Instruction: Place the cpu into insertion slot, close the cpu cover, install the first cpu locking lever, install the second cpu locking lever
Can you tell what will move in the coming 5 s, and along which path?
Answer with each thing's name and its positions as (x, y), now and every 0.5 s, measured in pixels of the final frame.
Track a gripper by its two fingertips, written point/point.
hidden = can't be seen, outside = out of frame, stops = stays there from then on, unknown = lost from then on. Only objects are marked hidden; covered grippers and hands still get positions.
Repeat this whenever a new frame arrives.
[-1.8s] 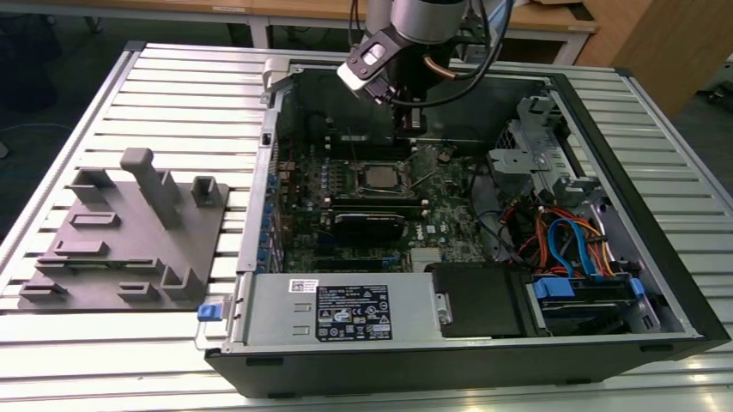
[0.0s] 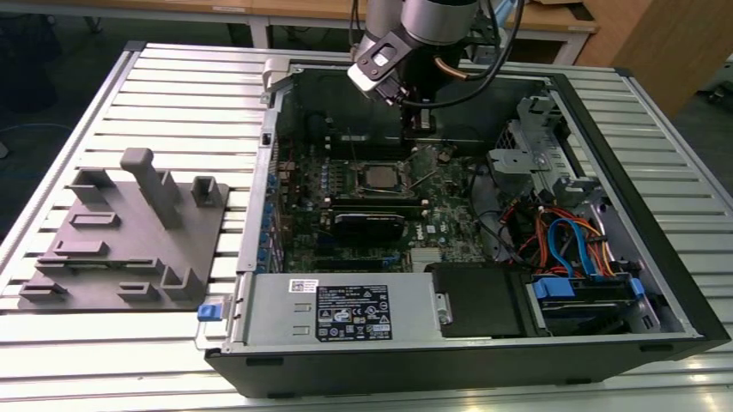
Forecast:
gripper: (403, 154)/(403, 154) (404, 154)/(404, 154) (406, 154)/(406, 154) (409, 155)/(409, 154) (414, 155)/(414, 155) (419, 155)/(419, 155) (422, 155)/(422, 155) (424, 156)/(424, 156) (426, 156)/(426, 156) (429, 158)/(429, 158) (434, 159)/(434, 159)

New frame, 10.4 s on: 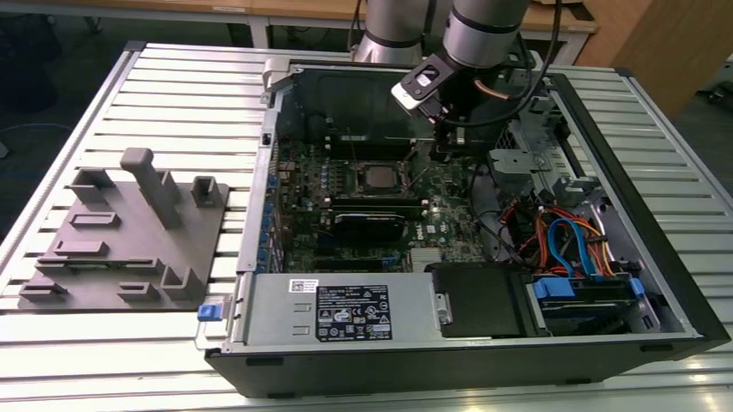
gripper: (434, 166)/(434, 165) (433, 166)/(433, 165) (431, 166)/(431, 165) (430, 166)/(430, 165) (428, 166)/(428, 166) (427, 166)/(427, 166) (425, 166)/(425, 166) (424, 166)/(424, 166) stops

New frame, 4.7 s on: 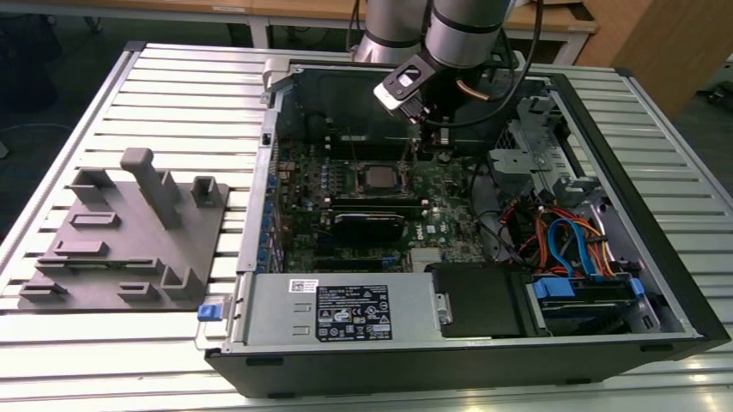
metal cpu locking lever: (409, 174) (407, 173) (406, 173) (405, 173) (402, 173) (400, 173) (397, 174) (395, 174) stops
gripper: (421, 166)/(421, 166) (418, 166)/(418, 166) (417, 166)/(417, 166) (416, 166)/(416, 166) (415, 166)/(415, 166) (415, 166)/(415, 166) (412, 167)/(412, 167) (407, 168)/(407, 168) (402, 168)/(402, 168) (399, 169)/(399, 168) (394, 170)/(394, 170)

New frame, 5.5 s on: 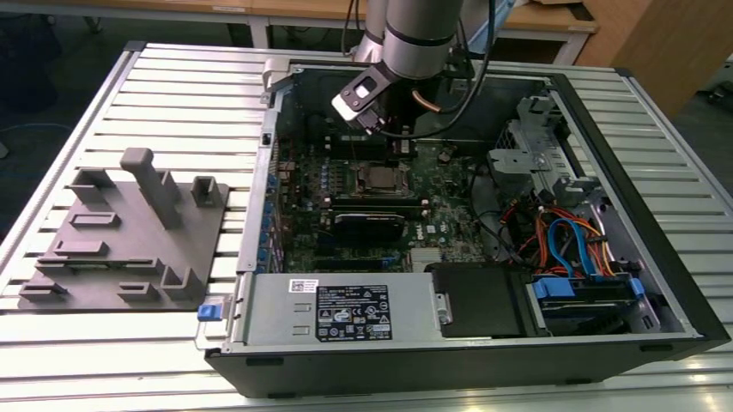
metal cpu locking lever: (391, 176) (388, 178) (386, 178) (384, 181) stops
gripper: (390, 173)/(390, 173) (383, 174)/(383, 174) (378, 176)/(377, 175) (373, 178)/(373, 177) (368, 180)/(368, 180) (367, 183)/(367, 183) (365, 185)/(365, 185) (365, 185)/(365, 184) (366, 182)/(366, 182) (368, 182)/(368, 182) (376, 183)/(376, 183)

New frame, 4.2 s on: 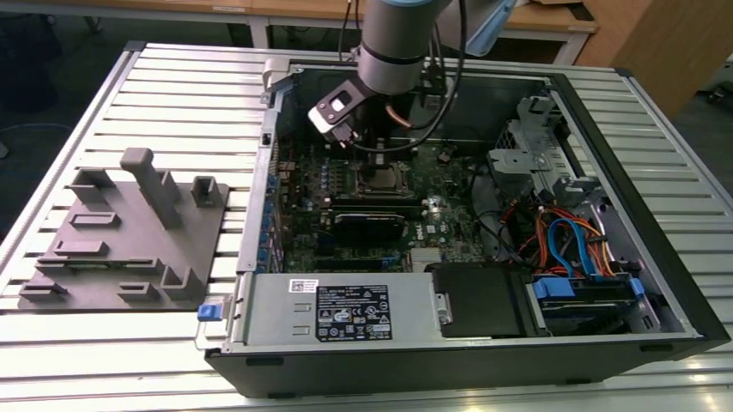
gripper: (366, 182)/(366, 182) (370, 183)/(370, 182) (379, 184)/(379, 183) (381, 184)/(381, 184) (382, 182)/(382, 182) (382, 182)/(382, 182) stops

